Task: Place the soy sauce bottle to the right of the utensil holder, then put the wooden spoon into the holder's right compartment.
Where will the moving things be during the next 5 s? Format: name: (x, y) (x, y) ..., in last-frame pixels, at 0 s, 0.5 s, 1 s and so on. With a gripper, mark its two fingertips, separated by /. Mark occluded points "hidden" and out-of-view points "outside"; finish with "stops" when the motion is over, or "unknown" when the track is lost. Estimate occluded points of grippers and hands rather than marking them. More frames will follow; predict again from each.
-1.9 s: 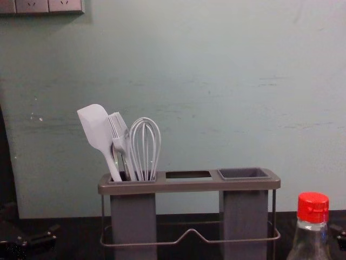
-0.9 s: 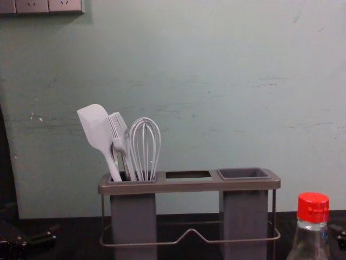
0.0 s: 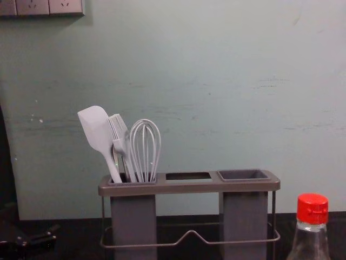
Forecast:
soy sauce bottle with red cap: (311, 233) (311, 233) (311, 233) (311, 233) (312, 233) (326, 227) (343, 222) (345, 221) (330, 219) (312, 217) (307, 216)
robot's right gripper: outside outside (300, 226)/(337, 202) (274, 222)/(310, 199) (287, 215)/(310, 200) (310, 203)/(325, 193) (342, 186)/outside (340, 183)/outside (317, 175)/(329, 169) (300, 174)/(312, 168) (295, 173)/(308, 168)

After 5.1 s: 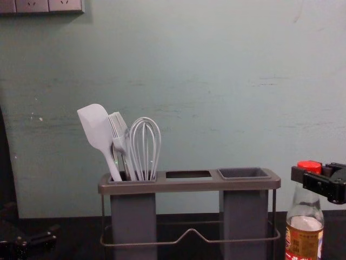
robot's right gripper: (295, 173)/(308, 168) (294, 167)/(320, 157) (302, 153)/(336, 140) (282, 188)/(319, 168) (231, 251)/(269, 221) (230, 251)/(268, 222) (228, 258)/(267, 228) outside/(269, 258) outside outside outside

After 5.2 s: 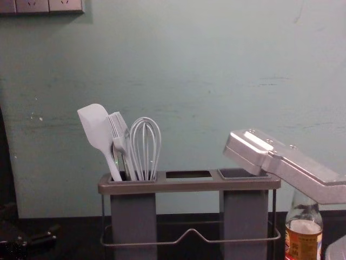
robot's right gripper: outside outside outside outside outside outside outside outside outside outside outside/(243, 237)

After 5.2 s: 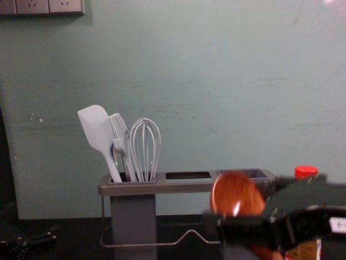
wooden spoon: (256, 238) (268, 218) (272, 218) (288, 127) (270, 91) (252, 75) (239, 92) (234, 117) (237, 145) (235, 159) (233, 170)
robot's right gripper: (210, 224)/(248, 193) (226, 188)/(266, 163) (227, 191)/(267, 166) (240, 78)/(281, 57) (232, 30)/(269, 13) (219, 34)/(254, 17) (205, 50)/(240, 33) (199, 88)/(232, 67) (204, 115)/(237, 93) (209, 120)/(250, 95) (231, 86)/(277, 64)

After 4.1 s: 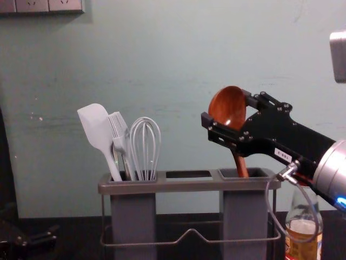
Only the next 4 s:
wooden spoon: (237, 151) (235, 161) (233, 172) (231, 180) stops
robot's right gripper: (205, 119)/(238, 96) (212, 113)/(253, 88) (237, 84)/(285, 62) (299, 96)/outside outside outside (334, 205)/outside (328, 203)/outside (328, 203)/outside

